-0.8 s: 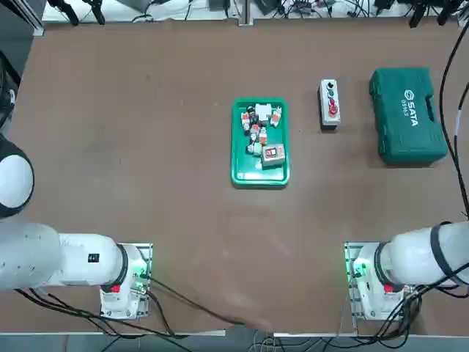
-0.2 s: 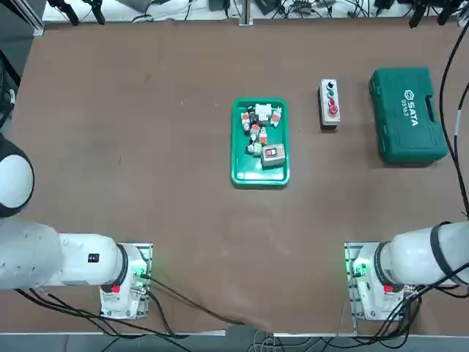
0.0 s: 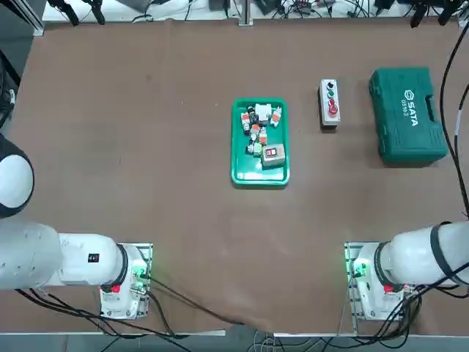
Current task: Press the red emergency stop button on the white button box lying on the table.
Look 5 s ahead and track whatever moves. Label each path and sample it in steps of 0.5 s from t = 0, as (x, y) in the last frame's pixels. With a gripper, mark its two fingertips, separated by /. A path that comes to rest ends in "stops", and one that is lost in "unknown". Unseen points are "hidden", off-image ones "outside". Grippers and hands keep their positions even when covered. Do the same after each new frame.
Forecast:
right gripper: (413, 26)/(442, 24) (418, 27)/(447, 26) (415, 32)/(436, 31) (412, 40)/(426, 39) (408, 51)/(415, 50) (379, 73)/(384, 73) (353, 96)/(357, 97) (341, 106)/(344, 107) (336, 108)/(340, 109) (333, 109)/(337, 110) (332, 110)/(336, 110)

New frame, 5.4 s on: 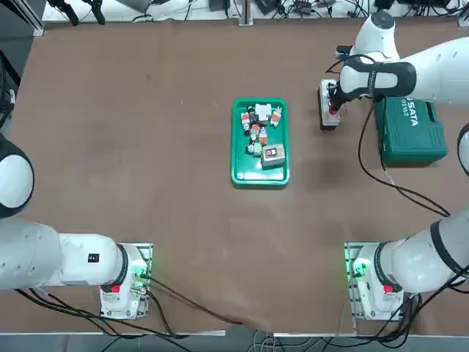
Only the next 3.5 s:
right gripper: (331, 110)/(335, 111) (331, 110)/(335, 111) (340, 89)/(349, 90) (349, 68)/(363, 70) (358, 48)/(377, 50) (386, 28)/(413, 31) (399, 12)/(426, 15) (399, 18)/(426, 19)

